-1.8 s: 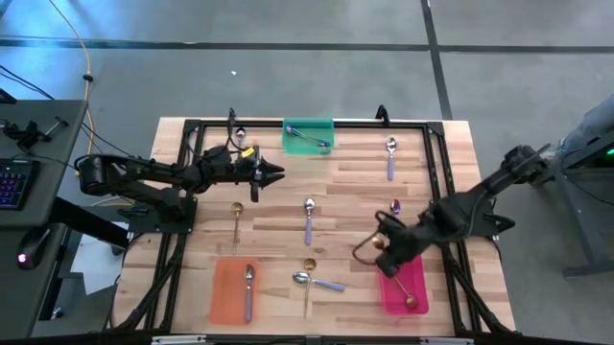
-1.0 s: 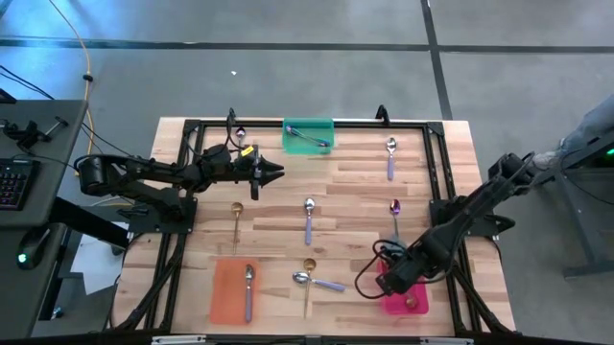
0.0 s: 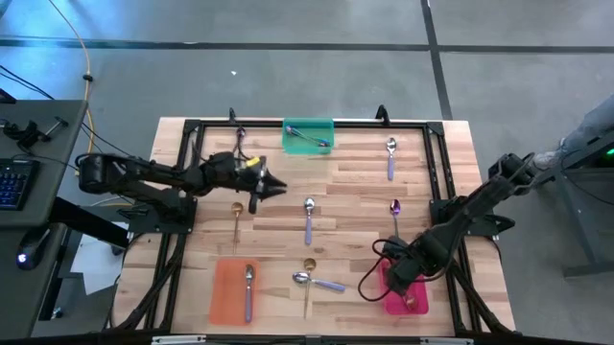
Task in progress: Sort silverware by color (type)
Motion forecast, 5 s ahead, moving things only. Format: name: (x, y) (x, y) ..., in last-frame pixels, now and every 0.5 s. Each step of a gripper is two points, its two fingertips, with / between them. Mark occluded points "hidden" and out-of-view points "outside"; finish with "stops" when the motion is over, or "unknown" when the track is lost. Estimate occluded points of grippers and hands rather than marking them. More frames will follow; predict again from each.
robot's left gripper: (288, 188)/(287, 193) (295, 230)/(295, 230) (312, 268)/(312, 271) (322, 282)/(321, 292) (321, 277)/(320, 286) (319, 279)/(319, 281) (316, 271)/(316, 271) (314, 278)/(314, 284) (314, 275)/(312, 283) stops
robot's right gripper: (400, 272)/(404, 267) (350, 261)/(350, 260) (343, 259)/(343, 259) (364, 245)/(364, 245) (367, 243)/(367, 243) stops

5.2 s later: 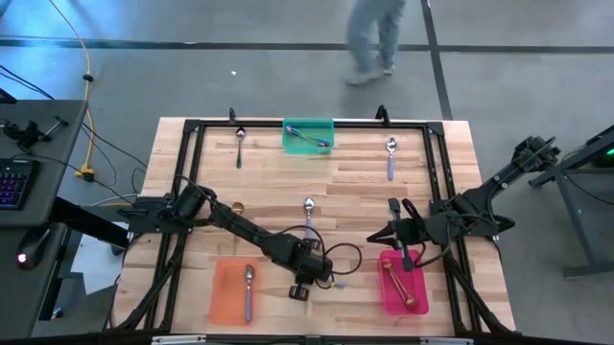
silver spoon with lavender handle: (319, 281) (320, 282) (314, 286) (281, 294) (248, 299) (244, 292) (240, 293) (239, 294) stops
robot's left gripper: (312, 274)/(311, 277) (316, 276)/(316, 277) (309, 282)/(309, 282) (268, 308)/(268, 308) (237, 305)/(237, 305) (239, 300)/(239, 300) (235, 297)/(235, 297) (231, 293)/(231, 293) (231, 289)/(234, 292) (253, 261)/(254, 261) (267, 235)/(267, 236)
robot's right gripper: (367, 240)/(367, 240) (367, 240)/(367, 240) (367, 240)/(367, 240) (367, 239)/(367, 239) (367, 239)/(367, 239) (367, 239)/(367, 239) (367, 239)/(367, 239) (367, 239)/(367, 239) (366, 237)/(366, 237) (358, 224)/(358, 224) (339, 226)/(339, 226)

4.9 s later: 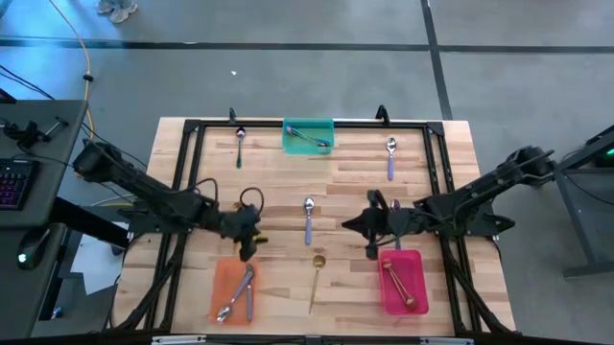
gold spoon: (316, 282) (316, 282) (316, 282) (316, 282) (317, 280) (324, 274) (367, 258) (383, 263) (389, 273) (394, 282) (395, 282)
robot's left gripper: (268, 241)/(268, 241) (256, 220)/(259, 224) (259, 220)/(263, 227) (267, 218)/(270, 224) (267, 217)/(269, 224) (266, 219)/(269, 226) (266, 219)/(268, 226) (266, 218)/(268, 225) (266, 218)/(269, 224) (276, 217)/(276, 217) (273, 196)/(273, 196)
robot's right gripper: (342, 225)/(342, 225) (327, 223)/(327, 223) (327, 233)/(327, 232) (327, 253)/(330, 246) (317, 264)/(319, 257) (321, 263)/(321, 263) (347, 251)/(347, 251) (407, 254)/(407, 254) (403, 259)/(403, 259) (389, 256)/(390, 251) (350, 223)/(350, 223)

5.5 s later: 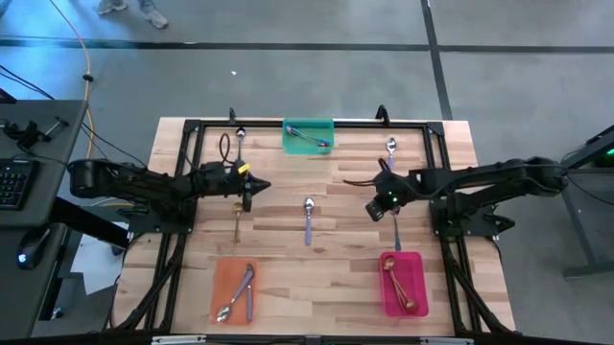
iridescent purple spoon: (396, 225) (395, 225) (393, 225) (393, 225) (395, 223) (376, 196) (346, 160) (330, 151) (314, 142) (311, 139) (311, 138)
robot's right gripper: (370, 205)/(370, 205) (389, 215)/(395, 213) (392, 220)/(395, 220) (389, 218)/(395, 217) (394, 218)/(396, 218) (376, 199)/(376, 199) (336, 149)/(336, 149) (308, 125)/(308, 125) (307, 133)/(308, 130) (293, 135)/(293, 134) (319, 147)/(319, 147)

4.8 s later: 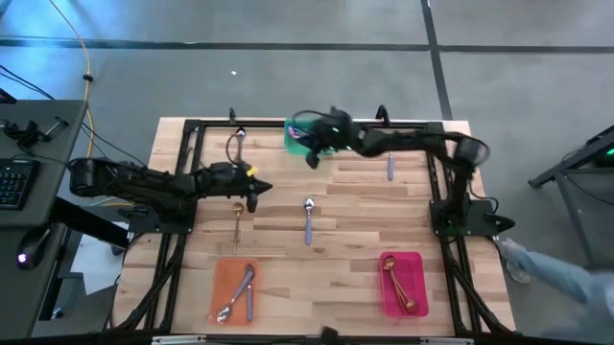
silver spoon with lavender handle: (309, 220) (309, 220) (309, 220) (306, 216) (295, 213) (281, 222) (242, 273) hidden hidden (229, 291) (229, 291)
robot's left gripper: (272, 187)/(272, 187) (292, 204)/(293, 204) (306, 212)/(312, 216) (306, 205)/(311, 209) (307, 206)/(307, 206) (290, 217)/(290, 217) (253, 267)/(253, 267) (238, 283)/(238, 283) (233, 259)/(238, 263) (235, 217)/(244, 220) (236, 217)/(241, 219)
robot's right gripper: (296, 141)/(296, 141) (348, 158)/(348, 158) (359, 162)/(359, 162) stops

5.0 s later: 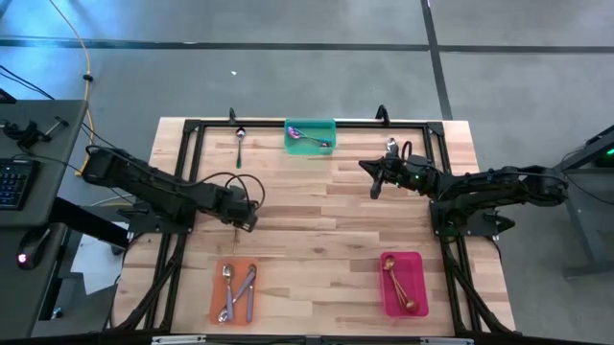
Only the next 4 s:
gold spoon: (236, 226) (254, 220) (282, 196) (284, 187) (285, 185) (303, 185) (361, 228) (395, 278) (397, 285)
robot's left gripper: (236, 217)/(241, 219) (265, 211)/(265, 211) (286, 190)/(286, 190) (287, 182)/(287, 182) (287, 181)/(287, 181) (288, 182)/(288, 187) (286, 179)/(287, 184) (282, 174)/(284, 178) (281, 171)/(283, 175)
robot's right gripper: (358, 163)/(358, 163) (356, 170)/(356, 170) (332, 187)/(334, 181) (290, 189)/(293, 181) (281, 187)/(281, 186) (295, 187)/(295, 187) (356, 229)/(356, 229) (395, 268)/(395, 268) (403, 281)/(403, 281)

